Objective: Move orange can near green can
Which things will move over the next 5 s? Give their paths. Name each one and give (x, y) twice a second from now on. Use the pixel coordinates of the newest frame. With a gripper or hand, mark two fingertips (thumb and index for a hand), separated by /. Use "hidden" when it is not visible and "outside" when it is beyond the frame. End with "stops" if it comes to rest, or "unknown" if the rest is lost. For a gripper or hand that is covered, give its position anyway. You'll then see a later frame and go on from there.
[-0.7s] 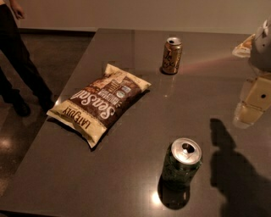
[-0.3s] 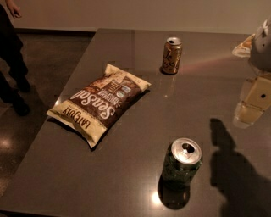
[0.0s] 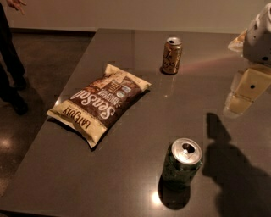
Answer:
robot gripper: (230, 114)/(229, 47) (216, 100)/(227, 43) (203, 88)/(220, 42) (190, 77)/(211, 43) (178, 66)/(202, 44) (166, 63)/(190, 41) (161, 61)/(185, 41) (157, 59)/(179, 41) (156, 57)/(174, 43) (163, 54)/(169, 47) (166, 56)/(172, 47)
human hand: (18, 10)/(24, 14) (6, 8)/(11, 8) outside outside outside outside outside outside outside outside outside

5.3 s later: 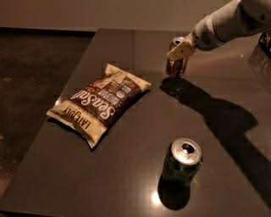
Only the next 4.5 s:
orange soda can: (177, 57) (181, 68) (185, 79) (187, 92) (188, 104) (182, 114) (179, 120) (176, 122) (173, 121) (171, 119)
robot gripper: (169, 57)/(174, 47) (173, 70)/(177, 54) (178, 83)/(180, 61) (183, 98)/(179, 75) (186, 112)/(179, 86) (182, 125)/(171, 98) (181, 132)/(167, 105) (180, 134)/(163, 108) (177, 133)/(160, 108) (184, 137)/(153, 93)

